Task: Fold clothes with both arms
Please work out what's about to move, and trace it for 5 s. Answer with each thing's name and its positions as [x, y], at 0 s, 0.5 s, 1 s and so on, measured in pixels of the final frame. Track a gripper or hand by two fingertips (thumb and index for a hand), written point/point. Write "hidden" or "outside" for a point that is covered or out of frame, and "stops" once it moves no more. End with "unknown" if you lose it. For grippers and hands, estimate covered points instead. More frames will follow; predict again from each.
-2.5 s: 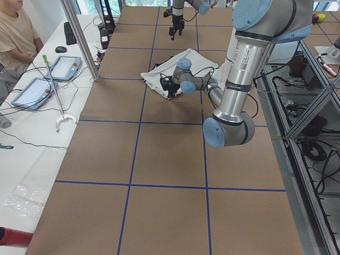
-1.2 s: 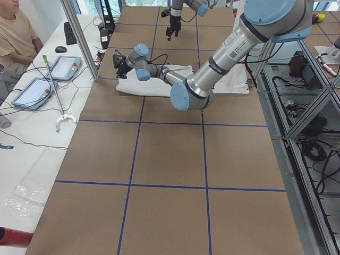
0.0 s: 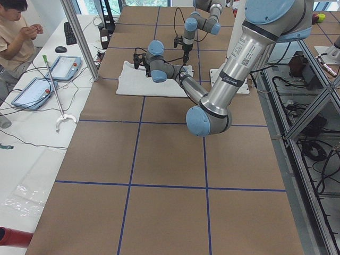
hand on the left: [35, 29]/[38, 29] [25, 20]/[27, 17] [21, 19]/[22, 16] [18, 20]/[18, 17] [14, 21]/[13, 17] [13, 20]/[12, 17] [13, 20]/[11, 16] [12, 19]/[11, 16] [13, 20]/[11, 17] [14, 21]/[13, 18] [18, 22]/[18, 19]
hand on the right: [38, 27]/[41, 29] [31, 15]/[34, 13] [28, 15]/[30, 13] [26, 17]/[25, 15] [23, 18]/[21, 16] [23, 18]/[20, 16] [22, 18]/[20, 16] [22, 18]/[20, 16] [23, 19]/[20, 17] [23, 20]/[21, 17] [25, 21]/[24, 18]
robot's right gripper: [184, 65]/[186, 58] [184, 69]/[183, 61] [183, 69]/[182, 60] [180, 61]/[178, 52] [174, 63]/[172, 54] [161, 69]/[160, 60] [150, 61]/[149, 52] [151, 60]/[152, 52] [163, 62]/[168, 56] [177, 70]/[183, 66] [181, 70]/[188, 66]

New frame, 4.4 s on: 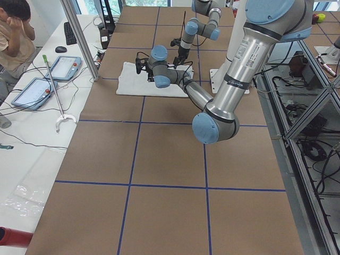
hand on the left: [13, 21]/[12, 18] [17, 22]/[17, 19] [21, 22]/[22, 19] [23, 23]/[25, 20] stops
hand on the right: [23, 20]/[21, 17] [25, 21]/[23, 18] [26, 22]/[26, 19] [28, 23]/[28, 20] [27, 23]/[27, 20] [27, 22]/[27, 20] [28, 22]/[28, 20] [28, 22]/[29, 20] [28, 22]/[28, 19] stops
robot's left gripper: [149, 80]/[148, 73] [150, 79]/[149, 72] [150, 79]/[149, 71] [150, 78]/[149, 70] [150, 77]/[150, 70] [151, 77]/[150, 69] [153, 76]/[153, 68] [166, 78]/[163, 70] [182, 89]/[179, 81] [186, 95]/[183, 88] [188, 97]/[184, 90]
robot's right gripper: [174, 69]/[181, 65] [181, 70]/[188, 66] [184, 71]/[190, 67] [186, 72]/[192, 68] [186, 72]/[190, 70] [187, 71]/[188, 71] [186, 68]/[186, 68] [187, 65]/[188, 65] stops

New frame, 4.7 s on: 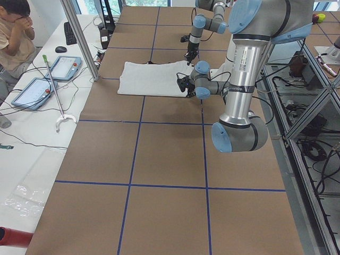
white shirt with black trim: [156, 80] [156, 80] [156, 80] [157, 79] [159, 79] [161, 77] [166, 75] [162, 75] [159, 76] [157, 76] [156, 76]
hand on the left: [22, 21]/[25, 19] [22, 21]/[24, 18] [21, 21]/[23, 18] [24, 23]/[26, 21] [30, 26]/[33, 26] [35, 29]/[38, 30] [37, 32]/[41, 33] [37, 31]/[40, 32] [40, 42]/[42, 43] outside outside
hand on the right: [27, 20]/[28, 18] [26, 20]/[27, 17] [26, 19]/[26, 17] [28, 21]/[28, 20] [32, 26]/[34, 26] [36, 29]/[38, 31] [38, 31]/[41, 32] [37, 30]/[40, 32] [40, 40]/[43, 42] outside outside
robot's left gripper: [187, 96]/[183, 89] [188, 97]/[185, 91] [190, 98]/[187, 92] [191, 97]/[190, 95] [191, 94]/[191, 94] [194, 78]/[194, 77] [195, 66]/[195, 66] [179, 68]/[179, 68] [168, 72]/[168, 71] [157, 76]/[157, 75] [153, 80]/[153, 80]
robot's right gripper: [188, 66]/[189, 65] [188, 66]/[189, 65] [188, 66]/[189, 65] [188, 66]/[189, 66] [189, 66]/[189, 65] [197, 62]/[197, 62] [196, 49]/[196, 49] [177, 50]/[178, 49] [165, 53]/[165, 53] [154, 57]/[154, 57] [151, 59]/[151, 59]

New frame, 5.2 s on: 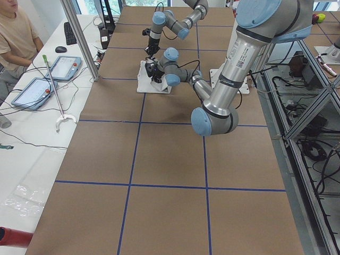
robot's left gripper: [152, 81]/[152, 80] [141, 89]/[139, 83] [133, 93]/[132, 81] [129, 103]/[131, 91] [125, 115]/[132, 102] [122, 130]/[134, 119] [122, 141]/[133, 127] [125, 145]/[134, 131] [127, 149]/[138, 135] [135, 158]/[145, 143] [141, 158]/[150, 143]
robot's right gripper: [150, 59]/[150, 59] [139, 57]/[144, 55] [133, 49]/[140, 46] [138, 35]/[143, 31] [150, 16]/[152, 13] [162, 11]/[162, 7] [165, 9]/[164, 4] stops

